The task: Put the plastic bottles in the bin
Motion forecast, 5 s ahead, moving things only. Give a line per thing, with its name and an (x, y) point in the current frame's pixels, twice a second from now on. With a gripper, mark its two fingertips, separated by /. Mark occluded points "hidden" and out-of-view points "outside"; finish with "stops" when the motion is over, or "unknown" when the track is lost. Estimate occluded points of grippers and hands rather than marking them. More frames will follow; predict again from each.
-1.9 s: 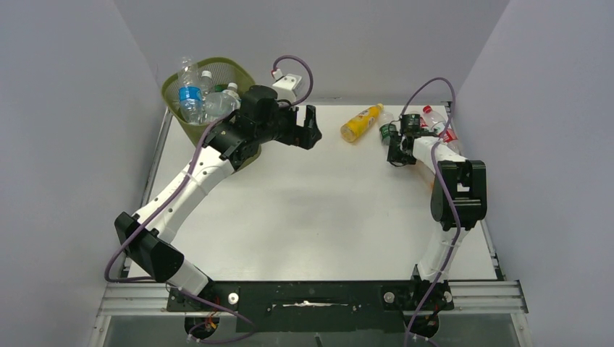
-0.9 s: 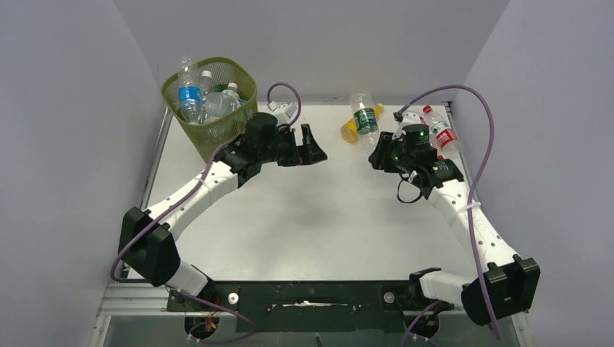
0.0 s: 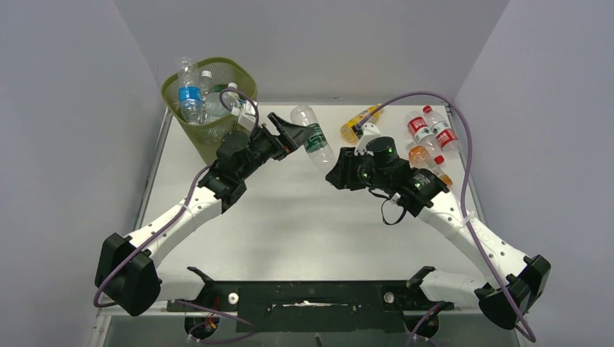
clear bottle with green label: (313, 138) (307, 138) (301, 138) (243, 73) (214, 39) (230, 68) (235, 80) stops
robot's left gripper: (299, 138)/(314, 129) (289, 137)/(305, 127) (289, 123)/(298, 117) (229, 51)/(237, 46) (188, 10)/(200, 8) (211, 40)/(224, 39) (219, 61)/(238, 62) (202, 43)/(229, 43) (213, 33)/(239, 32) (270, 109)/(290, 109) (273, 129)/(292, 130)
robot's right gripper: (329, 177)/(338, 175) (325, 174)/(334, 173) (317, 180)/(326, 178) (301, 170)/(329, 164) (297, 180)/(324, 174) (297, 184)/(323, 179) (299, 187)/(325, 183) (303, 186)/(329, 182) (376, 152)/(405, 161) (434, 153)/(460, 169) (438, 160)/(463, 176)

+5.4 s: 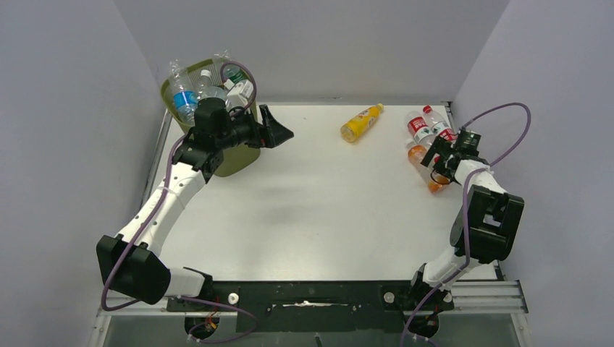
orange drink bottle with white cap: (427, 168) (416, 167) (393, 166) (349, 173) (337, 179) (335, 178) (332, 175) (322, 171) (308, 172) stops
robot's left gripper: (274, 132)/(292, 133) (275, 133)/(294, 134) (281, 138)/(299, 139) (286, 158)/(302, 155) (293, 160)/(304, 153) (299, 161)/(310, 154) (302, 162)/(314, 156) (305, 160)/(318, 156) stops
robot's right gripper: (425, 163)/(450, 176) (399, 171)/(423, 179) (389, 179)/(406, 182) (345, 193)/(363, 193) (335, 203)/(351, 203) (334, 204)/(350, 204) (331, 201)/(347, 201) (321, 195)/(337, 194) (305, 196)/(321, 193) stops

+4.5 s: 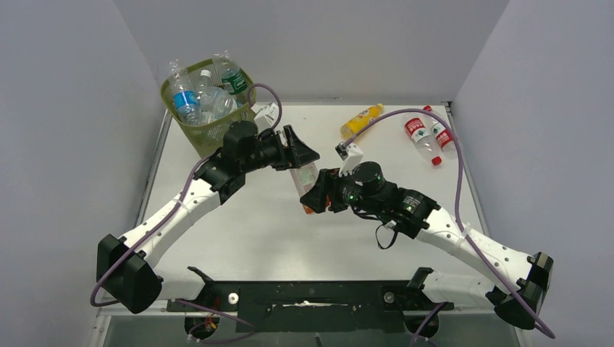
orange drink bottle with white cap: (303, 173) (306, 175) (295, 153) (247, 105) (171, 59) (180, 55) (190, 55) (198, 60) (205, 66) stops
robot's left gripper: (304, 157)/(318, 155) (307, 158)/(321, 157) (304, 153)/(319, 153) (238, 68)/(256, 66) (136, 29)/(159, 23) (145, 26)/(165, 22) (177, 31)/(198, 33) (181, 27)/(201, 31) (194, 42)/(213, 47) (196, 48)/(216, 52) (184, 56)/(210, 59)
robot's right gripper: (303, 199)/(319, 195) (305, 201)/(321, 197) (299, 199)/(322, 193) (300, 194)/(325, 188) (299, 196)/(324, 190) (294, 201)/(320, 195) stops

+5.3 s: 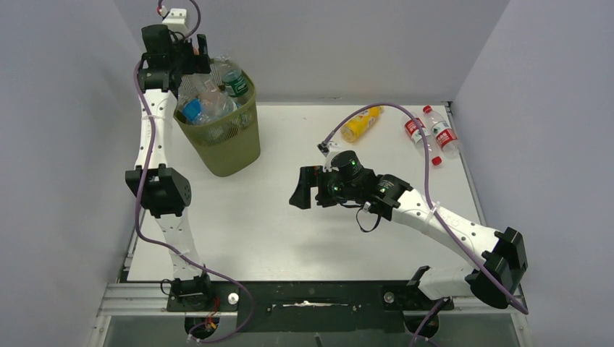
robot's left gripper: (180, 59)/(208, 60) (179, 62)/(206, 61) (173, 58)/(200, 57) (177, 61)/(202, 57) (160, 42)/(189, 36) (177, 56)/(201, 47) (222, 53)/(244, 47) (263, 85)/(284, 81) (295, 135)/(317, 137) (301, 130)/(325, 135) (325, 124)/(345, 134)
robot's right gripper: (290, 201)/(315, 197) (290, 201)/(315, 197) (290, 202)/(315, 197) (291, 201)/(316, 197) (295, 203)/(320, 199) (299, 210)/(323, 206) (306, 211)/(329, 206) (319, 209)/(343, 206) (377, 155)/(403, 165) (387, 141)/(412, 150) (378, 168)/(402, 178)

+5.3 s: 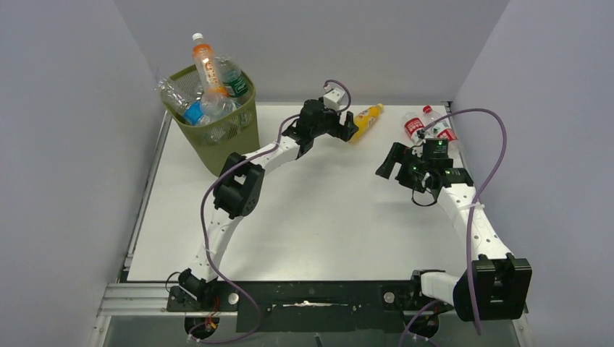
yellow juice bottle: (364, 124) (365, 123) (367, 122) (367, 122) (367, 121) (364, 124) (346, 142) (333, 152) (321, 159) (310, 166) (301, 168)
robot's left gripper: (340, 118)/(358, 128) (346, 125)/(363, 134) (346, 125)/(362, 133) (323, 141)/(340, 147) (317, 144)/(335, 150) (310, 144)/(329, 150) (299, 145)/(320, 152) (299, 141)/(322, 147) (302, 130)/(325, 136) (276, 121)/(301, 126) (269, 121)/(294, 127)
robot's right gripper: (377, 172)/(401, 182) (376, 176)/(399, 186) (375, 180)/(399, 189) (374, 136)/(396, 145) (358, 123)/(381, 128) (361, 135)/(377, 137) (345, 153)/(361, 154) (342, 170)/(359, 171) (337, 169)/(355, 168) (309, 188)/(327, 184) (304, 194)/(323, 188)

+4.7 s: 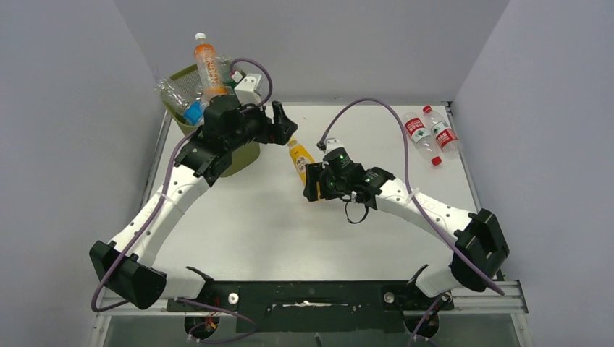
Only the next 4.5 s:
yellow juice bottle: (306, 169) (298, 164) (290, 155) (289, 163) (291, 184) (295, 195) (298, 200) (301, 205) stops
robot's left gripper: (272, 120)/(296, 125) (268, 121)/(293, 126) (246, 96)/(275, 101) (251, 103)/(279, 110) (263, 122)/(290, 130) (261, 140)/(288, 147) (261, 142)/(287, 150) (261, 142)/(287, 150) (264, 144)/(290, 151) (266, 145)/(292, 153)
robot's right gripper: (307, 193)/(325, 189) (302, 190)/(321, 183) (296, 183)/(314, 175) (290, 185)/(307, 176) (295, 206)/(313, 197) (304, 221)/(319, 209) (304, 224)/(320, 206) (302, 217)/(321, 198) (303, 209)/(323, 190) (306, 210)/(328, 191)

